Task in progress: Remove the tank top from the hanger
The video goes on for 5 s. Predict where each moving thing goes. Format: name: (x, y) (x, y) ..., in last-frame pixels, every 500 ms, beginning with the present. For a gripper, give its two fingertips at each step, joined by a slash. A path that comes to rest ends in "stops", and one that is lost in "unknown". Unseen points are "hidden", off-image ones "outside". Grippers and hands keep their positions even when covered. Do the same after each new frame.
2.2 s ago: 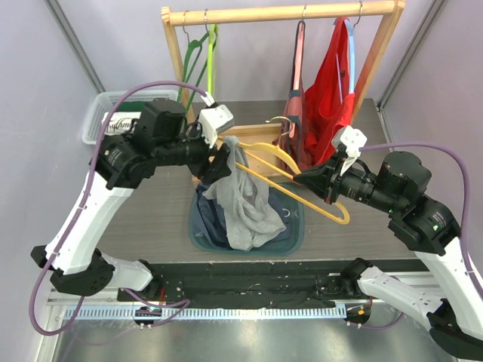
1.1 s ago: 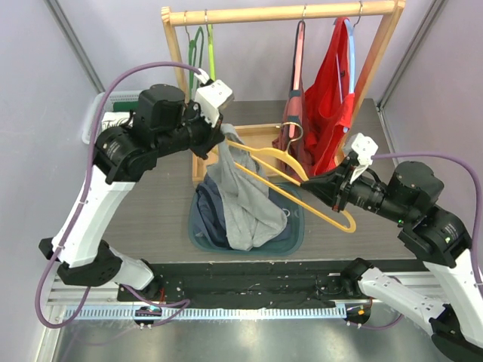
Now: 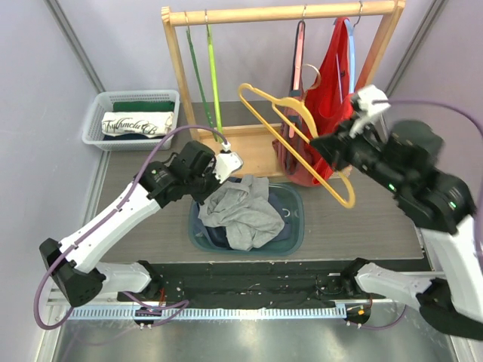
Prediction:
grey tank top: (241, 213) (243, 215) (252, 224) stops
yellow hanger: (297, 137) (301, 130) (311, 123) (290, 111) (263, 95) (257, 79) (252, 75) (243, 75) stops
teal plastic bin: (246, 219) (246, 219) (254, 225) (260, 230) stops
robot's left gripper: (211, 191)/(211, 191) (218, 191)/(218, 192) (229, 210)/(230, 213) (219, 183)/(230, 209) (214, 169)/(227, 199) (206, 170)/(220, 201) (207, 170)/(221, 202) (210, 167)/(223, 199) stops
robot's right gripper: (313, 140)/(314, 140) (308, 129)/(309, 128) (332, 124)/(333, 124) (298, 108)/(299, 108) (269, 94)/(270, 94) (258, 76)/(258, 76) (256, 73)/(257, 73) (242, 76)/(245, 76) (261, 84)/(283, 79) (285, 80)/(308, 77) (283, 77)/(309, 72)

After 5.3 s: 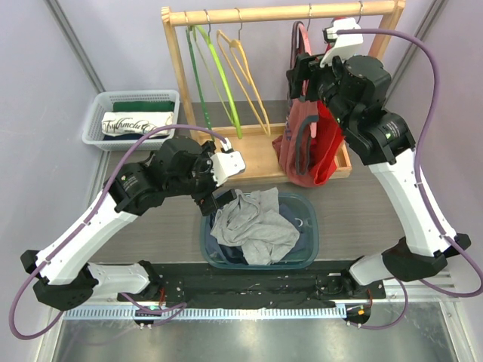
yellow hanger: (244, 75) (243, 76) (242, 77) (241, 78) (241, 78) (256, 71) (266, 58) (262, 63) (260, 70) (262, 66) (263, 66)
pink hanger: (305, 75) (305, 76) (305, 77) (311, 78) (316, 78) (313, 71) (312, 61) (315, 69) (314, 80) (308, 79) (303, 77)
bright red tank top: (330, 106) (330, 106) (330, 106) (331, 108) (332, 111) (340, 120) (345, 126) (345, 126) (348, 128) stops
light blue hanger: (346, 69) (346, 69) (346, 69) (348, 71) (350, 72) (361, 78) (372, 79) (374, 82) (375, 87) stops
wooden clothes rack: (279, 94) (279, 94) (279, 94) (281, 95) (283, 96) (297, 96) (309, 96) (307, 98) stops
robot's left gripper: (214, 170)/(227, 201) (213, 170)/(227, 201) (213, 170)/(227, 201) (212, 170)/(226, 200) (210, 169)/(225, 199) (211, 170)/(226, 200) (210, 169)/(224, 199) (198, 168)/(216, 192) (188, 142)/(212, 155) (196, 136)/(218, 148) (200, 127)/(222, 137)
robot's right gripper: (289, 72)/(317, 67) (285, 81)/(313, 75) (295, 89)/(311, 85) (300, 77)/(316, 73) (302, 73)/(318, 70) (310, 91)/(326, 86) (303, 71)/(318, 67) (307, 95)/(321, 91) (314, 83)/(347, 75) (404, 103)/(438, 110) (389, 96)/(423, 110)

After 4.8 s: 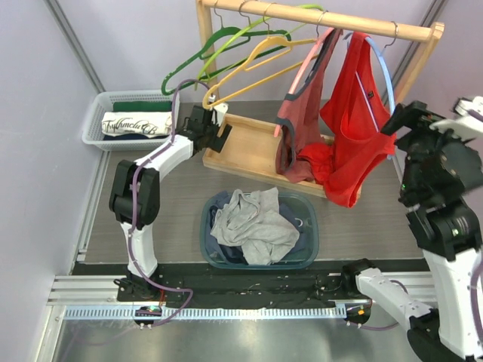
yellow hanger: (263, 66) (264, 65) (266, 64) (269, 61) (274, 64) (275, 62) (273, 61) (263, 64) (256, 65) (252, 66) (253, 71)
rust tank top with navy trim: (303, 113) (303, 110) (302, 107) (305, 102) (305, 102) (304, 103) (301, 103) (298, 102) (295, 102) (293, 102) (293, 105)
pink hanger: (303, 78) (305, 74) (310, 72) (319, 66) (319, 66) (316, 66) (311, 65) (307, 64) (304, 64) (302, 65) (300, 68)
bright red tank top: (352, 128) (352, 122) (356, 113) (357, 104) (354, 102) (353, 102) (350, 101) (345, 98) (344, 97) (341, 99) (333, 108)
light blue hanger: (376, 89) (376, 80) (381, 67) (380, 62) (379, 63) (379, 63) (377, 63) (369, 58) (365, 55) (363, 56) (367, 67)
wooden clothes rack: (304, 101) (304, 97) (305, 94) (308, 89) (308, 89) (307, 89) (305, 89) (298, 89) (294, 89) stops
robot's left gripper: (197, 133)/(218, 143) (209, 125)/(221, 129) (208, 127)/(212, 129) (190, 147)/(196, 149) (197, 128)/(218, 131) (206, 145)/(219, 147) (210, 146)/(213, 146) (203, 154)/(206, 154) (200, 159)/(203, 160) (199, 158)/(203, 158) (190, 160)/(213, 160)
robot's right gripper: (398, 104)/(434, 117) (395, 88)/(423, 101) (411, 75)/(436, 89) (402, 70)/(422, 83) (393, 81)/(412, 92) (394, 81)/(412, 92) (389, 79)/(406, 89) (378, 72)/(395, 81) (372, 67)/(388, 76) (359, 66)/(382, 76) (374, 60)/(405, 69)

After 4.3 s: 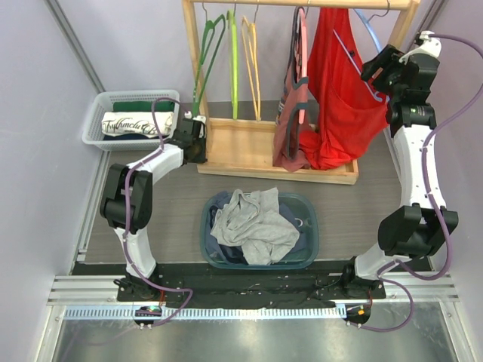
pink hanger: (302, 63) (301, 67) (300, 71) (301, 71) (302, 71) (301, 71) (300, 71) (300, 71) (302, 71) (305, 70) (313, 71)
bright red tank top: (343, 97) (336, 105) (328, 113) stops
light blue hanger: (362, 53) (366, 64) (370, 74) (371, 74) (374, 73) (380, 72) (378, 72) (374, 74) stops
robot's left gripper: (199, 160)/(202, 160) (194, 157)/(210, 157) (181, 163)/(205, 164) (169, 155)/(195, 161) (152, 146)/(179, 150) (112, 96)/(147, 99) (113, 91)/(149, 96) (118, 91)/(153, 96) stops
robot's right gripper: (363, 66)/(383, 75) (365, 65)/(392, 75) (371, 66)/(401, 74) (379, 75)/(412, 82) (382, 58)/(417, 56) (290, 40)/(329, 36) (289, 66)/(325, 61) (289, 80)/(311, 78) (296, 81)/(300, 80) (300, 76)/(304, 75) (308, 74)/(312, 73)

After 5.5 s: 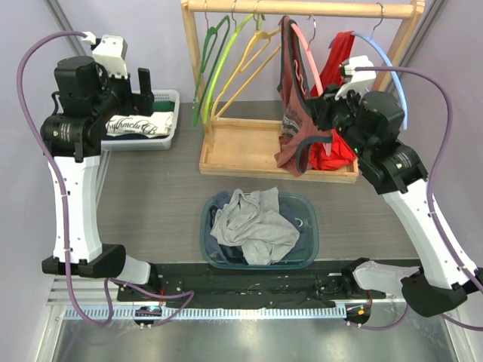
rust tank top with navy trim: (300, 107) (308, 109) (281, 105) (288, 118) (317, 117) (285, 149) (253, 195) (252, 208) (249, 211) stops
pink hanger: (309, 81) (313, 79) (330, 59) (345, 61) (373, 66) (317, 93) (260, 143) (257, 164) (247, 168) (244, 163) (242, 161)
robot's left gripper: (118, 91)/(153, 96) (121, 93)/(156, 97) (123, 94)/(157, 98) (125, 95)/(159, 100) (127, 96)/(161, 100) (131, 91)/(164, 99) (165, 101)/(185, 132) (182, 116)/(194, 148) (200, 126)/(200, 166) (209, 146)/(207, 168) (209, 153)/(209, 169)
robot's right gripper: (309, 100)/(313, 100) (327, 114)/(330, 111) (347, 108)/(350, 103) (364, 117)/(367, 111) (396, 132)/(400, 125) (332, 128)/(335, 123) (285, 164)/(286, 160) (288, 176)/(288, 172) (285, 181)/(284, 176) (279, 176)/(279, 171) (276, 174)/(276, 170)

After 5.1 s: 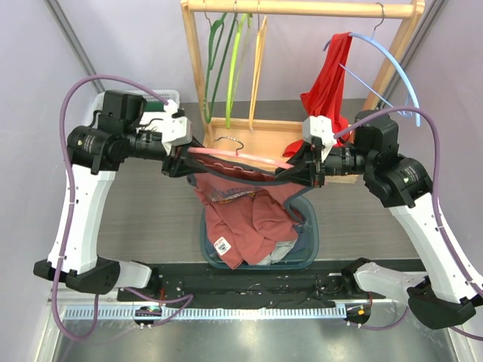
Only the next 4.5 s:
pink hanger: (241, 161) (241, 162) (244, 167) (250, 173) (252, 173) (253, 170) (248, 174) (242, 178) (236, 174) (232, 162)
robot's left gripper: (209, 155)/(209, 170) (205, 160)/(209, 188) (198, 155)/(200, 186) (199, 161)/(200, 178) (205, 161)/(206, 164) (207, 165)/(207, 169) (207, 172)/(207, 176) (203, 174)/(204, 178) (201, 168)/(203, 170) (197, 166)/(199, 168)
robot's right gripper: (276, 175)/(276, 171) (275, 168)/(276, 164) (278, 173)/(279, 169) (283, 179)/(283, 175) (283, 178)/(283, 174) (285, 172)/(291, 156) (304, 144)/(326, 129) (335, 159)/(359, 148) (320, 168)/(341, 158) (313, 161)/(332, 154)

